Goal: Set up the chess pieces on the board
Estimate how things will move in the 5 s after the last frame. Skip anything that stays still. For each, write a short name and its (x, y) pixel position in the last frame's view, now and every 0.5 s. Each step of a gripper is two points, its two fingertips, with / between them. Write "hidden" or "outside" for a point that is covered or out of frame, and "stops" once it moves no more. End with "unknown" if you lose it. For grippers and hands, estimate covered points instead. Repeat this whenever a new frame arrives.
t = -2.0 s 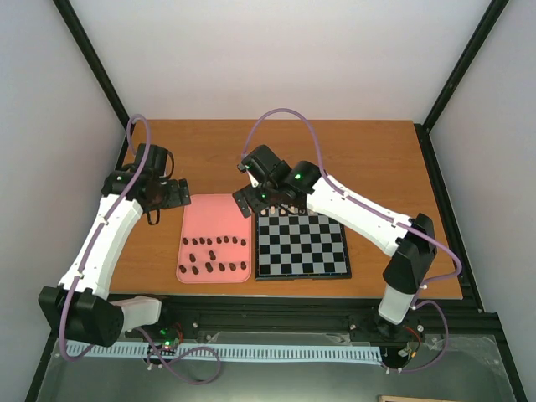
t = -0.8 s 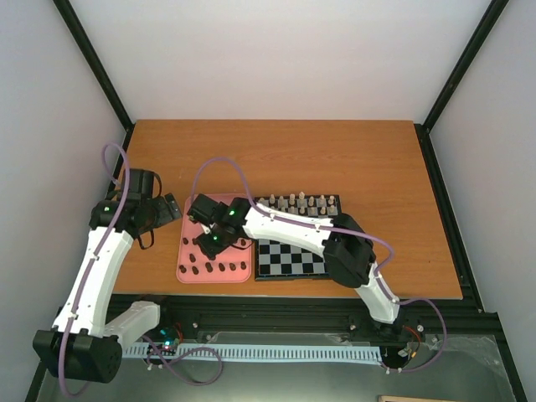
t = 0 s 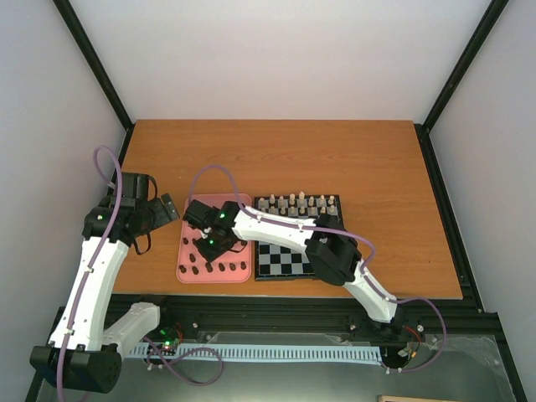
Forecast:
robot's right gripper: (206, 257)/(215, 251) (207, 257)/(215, 252) (207, 258)/(213, 254) (209, 256)/(211, 254) (206, 228)/(208, 226) (274, 228)/(277, 227) (299, 255)/(302, 254) (297, 263)/(300, 262) (296, 264)/(299, 263) (296, 265)/(300, 264) (289, 265)/(306, 260)

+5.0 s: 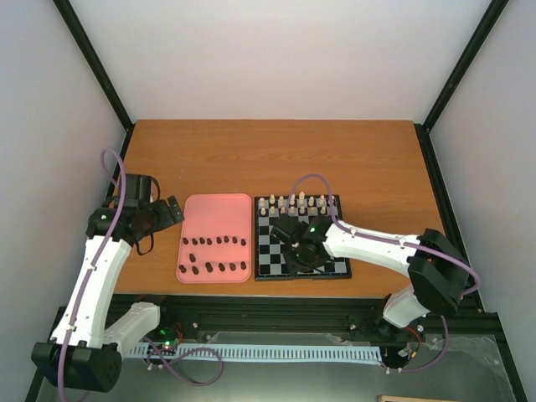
robot's right gripper: (291, 267)/(307, 262) (250, 232)/(267, 226) (238, 239)/(249, 233) (239, 244)/(248, 239) (242, 241)/(244, 240) (239, 233)/(241, 232) (263, 246)/(265, 245) (265, 253)/(267, 252) (264, 255)/(266, 254) stops

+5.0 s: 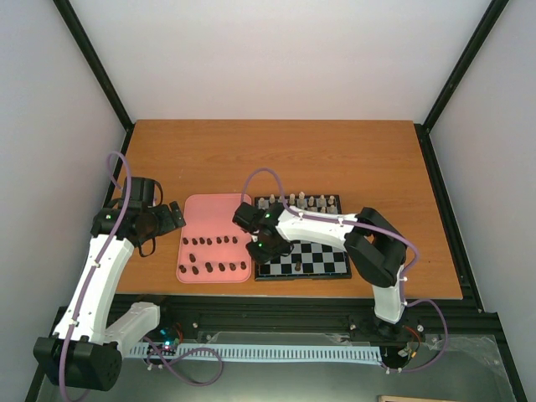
robot's right gripper: (261, 259)/(265, 257) (253, 255)/(262, 250) (227, 240)/(236, 234) (230, 241)/(238, 236) (234, 237)/(237, 236) (240, 228)/(241, 227) (278, 255)/(280, 254) (275, 255)/(277, 254) (273, 255)/(275, 254) (273, 256)/(276, 254) (265, 252)/(276, 247)

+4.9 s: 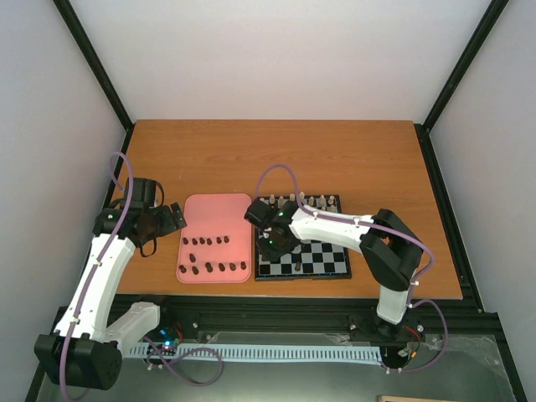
robot's right gripper: (269, 255)/(278, 251) (237, 228)/(248, 222) (222, 239)/(231, 234) (219, 240)/(226, 235) (223, 239)/(227, 237) (228, 230)/(230, 229) (276, 245)/(278, 244) (285, 249)/(288, 248) (284, 251)/(287, 250) (283, 253)/(286, 252) (283, 255)/(288, 254)

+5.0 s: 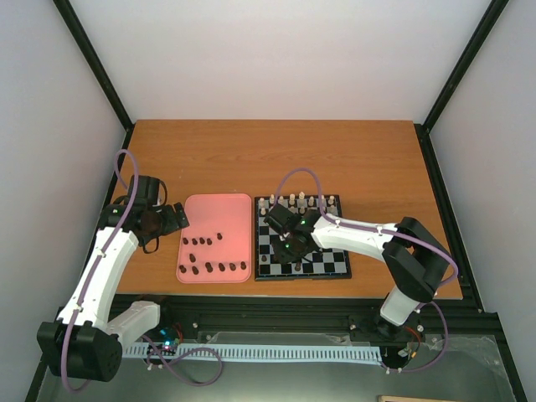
robot's right gripper: (283, 256)/(288, 254) (276, 246)/(286, 242) (241, 223)/(250, 219) (214, 233)/(224, 229) (215, 238)/(223, 233) (219, 236)/(221, 236) (247, 224)/(248, 223) (295, 250)/(297, 249) (296, 253)/(298, 252) stops

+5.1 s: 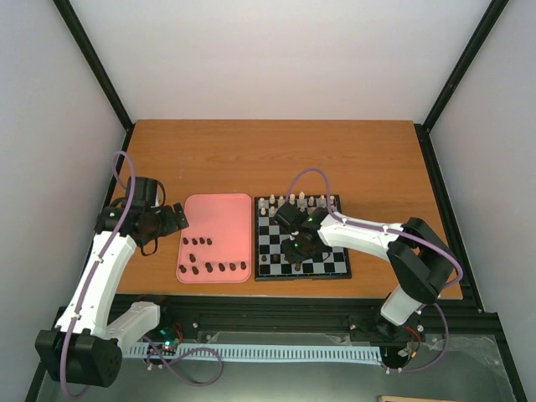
robot's right gripper: (294, 256)/(298, 255) (291, 254)/(300, 251) (274, 228)/(284, 224) (226, 230)/(235, 226) (205, 241)/(213, 236) (207, 244)/(214, 240) (209, 240)/(211, 239) (237, 223)/(239, 222) (300, 240)/(302, 240) (307, 248)/(310, 248) (307, 253)/(310, 252)

